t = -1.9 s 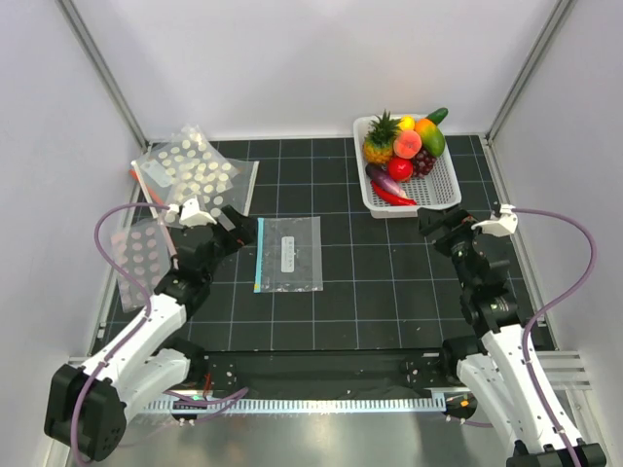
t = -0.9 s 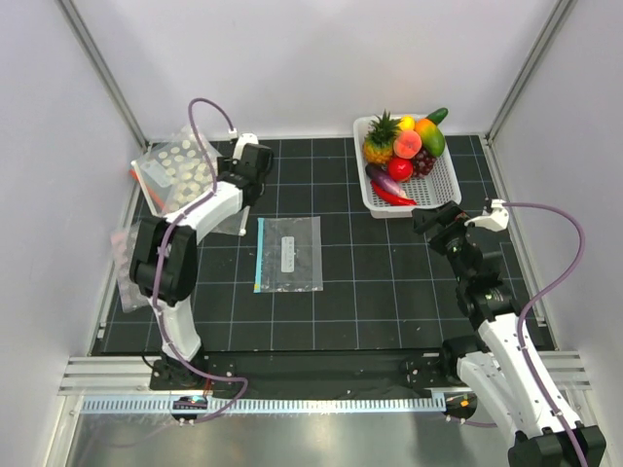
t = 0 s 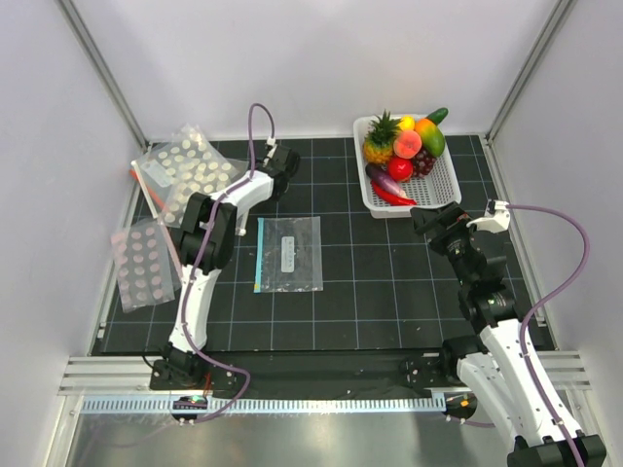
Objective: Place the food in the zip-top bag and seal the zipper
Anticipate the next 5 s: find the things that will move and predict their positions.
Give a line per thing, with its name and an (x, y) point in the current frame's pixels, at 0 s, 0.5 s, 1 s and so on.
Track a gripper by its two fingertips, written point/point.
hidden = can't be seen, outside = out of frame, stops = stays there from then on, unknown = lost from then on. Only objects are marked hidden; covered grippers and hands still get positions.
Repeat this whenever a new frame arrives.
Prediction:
white-dotted zip-top bag: (210, 193) (207, 192) (231, 194) (274, 199) (280, 209) (286, 217) (296, 225) (307, 231) (317, 233) (323, 232) (325, 232)
robot's left gripper: (240, 190)/(255, 196) (236, 195)/(244, 198) (243, 197)/(243, 197) (281, 187)/(281, 187) (288, 221)/(288, 221) (299, 210)/(300, 210) (313, 220)/(314, 220) (324, 229)/(324, 229) (327, 226)/(328, 227) (323, 214)/(331, 216) (327, 218)/(332, 220)
robot's right gripper: (414, 209)/(436, 225) (413, 209)/(435, 225) (411, 209)/(433, 225) (386, 217)/(405, 229) (358, 218)/(376, 222) (339, 221)/(359, 222) (333, 226)/(348, 224) (332, 230)/(344, 230) (342, 230)/(343, 230) (342, 222)/(343, 222) (341, 225)/(342, 225)

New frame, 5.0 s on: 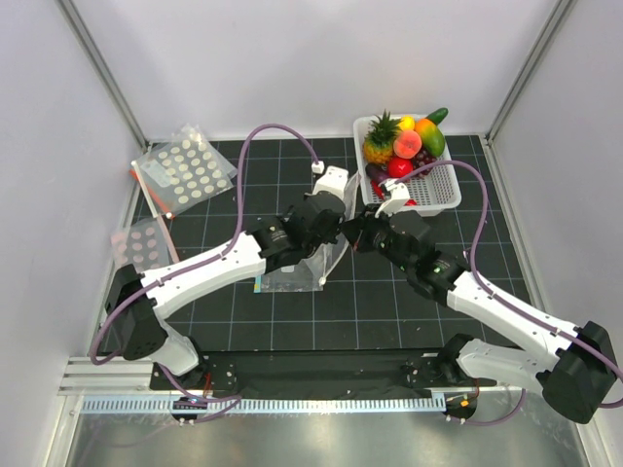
white-dotted zip-top bag: (325, 232) (317, 220) (312, 218) (305, 227) (299, 232) stops
toy pineapple: (380, 142) (380, 142) (380, 142) (380, 142) (380, 142) (380, 142) (380, 142) (380, 142) (380, 142) (379, 137) (376, 123)
yellow lemon: (406, 125) (406, 125) (406, 125) (406, 125) (406, 125) (406, 125) (406, 125) (407, 125) (408, 125) (401, 135) (378, 163)
orange-pink peach: (407, 144) (407, 144) (407, 144) (407, 144) (407, 144) (407, 144) (407, 144) (407, 144) (409, 143) (406, 144) (393, 148)
purple eggplant: (386, 181) (386, 181) (386, 181) (386, 181) (386, 181) (386, 181) (386, 181) (386, 181) (386, 181) (389, 184) (393, 192)
robot's left gripper: (328, 219)/(332, 220) (305, 206)/(306, 206) (294, 208)/(295, 208) (295, 213)/(295, 213) (298, 217)/(299, 218) (301, 219)/(302, 219) stops
robot's right gripper: (341, 225)/(342, 225) (343, 226)/(346, 225) (342, 229)/(346, 229) (341, 230)/(346, 230) (340, 226)/(355, 228) (339, 219)/(359, 220) (358, 170)/(389, 178) (361, 136)/(391, 143) (377, 118)/(395, 123) (387, 121)/(391, 122) (392, 91)/(396, 94)

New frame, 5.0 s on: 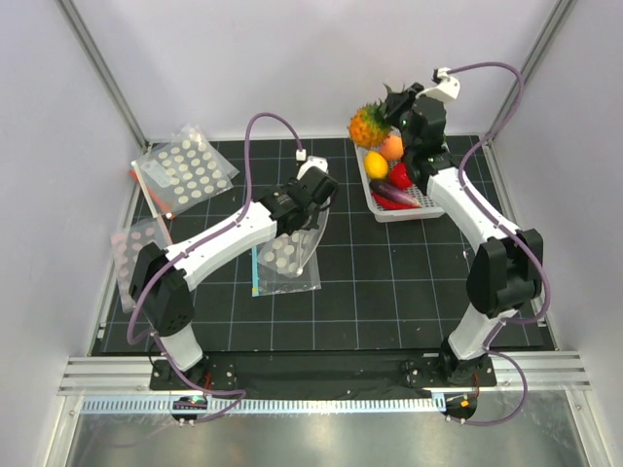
white-dotted zip-top bag: (295, 233) (296, 234) (302, 236) (323, 221) (331, 224) (329, 237) (324, 230) (315, 233) (307, 239) (305, 242) (320, 242)
toy pineapple: (376, 122) (376, 203) (385, 225) (391, 211) (395, 200) (385, 198) (371, 205) (362, 209) (355, 218) (355, 225) (372, 224)
robot's left gripper: (304, 218)/(304, 218) (310, 219)/(310, 219) (315, 224)/(316, 224) (332, 207)/(333, 207) (346, 205)/(347, 205) (349, 222)/(350, 222) (343, 211)/(343, 211) (332, 215)/(333, 215) (318, 223)/(318, 223) (331, 222)/(332, 222) (342, 226)/(343, 226)
robot's right gripper: (391, 96)/(394, 98) (394, 174)/(397, 175) (408, 200)/(411, 201) (423, 191)/(425, 193) (439, 185)/(439, 188) (421, 184)/(421, 187) (405, 189)/(405, 192) (395, 191)/(396, 194) (373, 195)/(377, 197) (383, 205)/(387, 207) (406, 204)/(408, 206)

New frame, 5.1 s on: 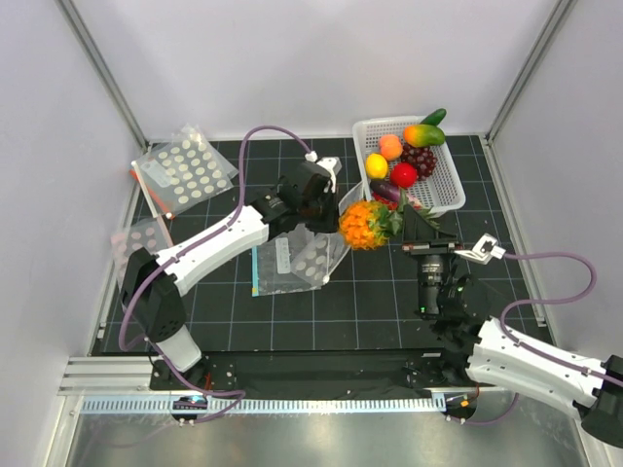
white-dotted zip-top bag: (322, 242) (356, 236) (354, 247) (340, 248) (331, 251) (320, 254) (310, 256) (312, 258) (312, 257) (313, 256) (320, 253)
clear bag with blue zipper: (284, 255) (284, 255) (284, 255) (283, 255) (277, 253) (267, 255) (244, 260) stops
toy pineapple: (375, 224) (385, 217) (371, 220) (366, 216) (365, 220) (362, 224) (354, 233) (346, 240) (338, 247) (333, 253) (342, 252)
robot's left gripper: (343, 227)/(343, 228) (366, 218)/(367, 218) (358, 226)/(358, 226) (346, 229)/(346, 229) (338, 229)/(338, 229) (332, 227)/(332, 227) (334, 221)/(334, 221) (334, 228)/(335, 228) (330, 232)/(331, 232) (340, 230)/(341, 230) (348, 231)/(349, 231)
robot's right gripper: (405, 206)/(407, 207) (424, 200)/(424, 201) (408, 203)/(409, 205) (401, 202)/(401, 204) (397, 206)/(398, 209) (395, 208)/(397, 211) (375, 212)/(378, 215) (359, 213)/(363, 214) (338, 225)/(342, 223) (334, 236)/(337, 232) (349, 230)/(352, 227)

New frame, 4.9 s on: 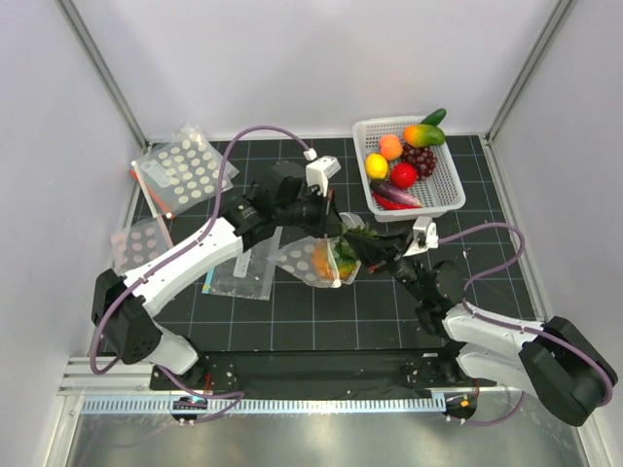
white-dotted zip-top bag: (317, 255) (341, 238) (329, 247) (320, 243) (311, 239) (302, 236) (307, 234) (312, 232) (309, 232) (300, 236) (301, 235)
toy pineapple: (340, 254) (357, 237) (336, 250) (324, 248) (312, 245) (300, 242) (305, 238) (311, 234) (308, 236) (296, 243) (299, 242)
robot's left gripper: (349, 232)/(349, 232) (357, 226)/(357, 226) (337, 216)/(337, 216) (335, 213)/(336, 213) (319, 215)/(319, 215) (301, 210)/(301, 210) (294, 211)/(294, 211) stops
robot's right gripper: (347, 231)/(350, 228) (377, 206)/(380, 207) (342, 227)/(346, 225) (331, 221)/(349, 215) (339, 203)/(359, 203) (333, 224)/(348, 225) (329, 239)/(330, 239) (347, 219)/(352, 219) (345, 223)/(357, 221) (334, 228)/(346, 227) (332, 237)/(333, 237)

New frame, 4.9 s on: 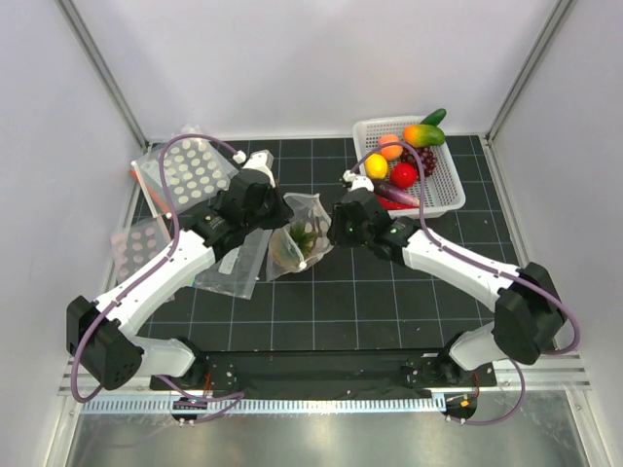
white-dotted zip-top bag: (299, 236) (319, 227) (326, 221) (327, 222) (311, 231) (306, 234) (309, 236) stops
toy pineapple: (296, 243) (319, 235) (322, 229) (322, 231) (304, 238) (301, 241) (303, 243) stops
robot's left gripper: (291, 212)/(292, 212) (298, 210)/(298, 210) (285, 211)/(285, 210) (289, 209)/(289, 209) (290, 209)/(290, 209) (298, 212)/(298, 213) (303, 215)/(304, 215) stops
robot's right gripper: (329, 235)/(338, 234) (360, 212)/(361, 212) (355, 215)/(356, 215) (355, 212)/(356, 212) (346, 216)/(361, 215) (361, 210)/(389, 210) (395, 188)/(426, 192) (391, 190)/(419, 190) (396, 192)/(403, 192) (393, 177)/(414, 177) (387, 169)/(417, 168)

